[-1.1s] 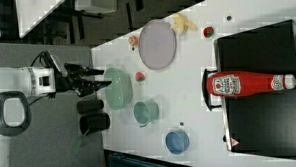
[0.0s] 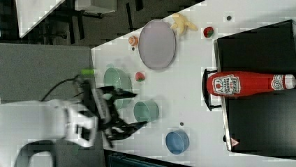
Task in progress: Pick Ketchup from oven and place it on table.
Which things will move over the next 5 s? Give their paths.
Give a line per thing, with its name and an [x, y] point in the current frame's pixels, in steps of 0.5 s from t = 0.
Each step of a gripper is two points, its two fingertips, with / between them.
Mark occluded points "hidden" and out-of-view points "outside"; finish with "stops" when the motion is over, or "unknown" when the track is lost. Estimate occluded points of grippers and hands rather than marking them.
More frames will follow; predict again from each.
red ketchup bottle: [246, 83] [246, 83] [248, 81] [251, 73] [216, 67] [182, 62] [156, 65] [148, 72] [185, 87] stops
black robot gripper: [137, 95]/[148, 122] [183, 81]/[190, 113] [220, 72]/[224, 105] [226, 75]/[231, 100] [195, 70]/[201, 95] [164, 66]/[171, 90] [142, 71]/[149, 89] [137, 79]/[145, 93] [173, 93]/[180, 107] [139, 83]/[148, 98] [106, 72]/[116, 89]

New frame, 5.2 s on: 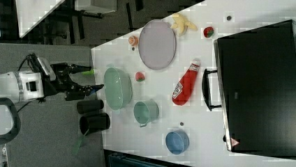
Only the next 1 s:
black robot gripper: [92, 68]/[104, 86] [96, 72]/[106, 90] [99, 75]/[109, 94]

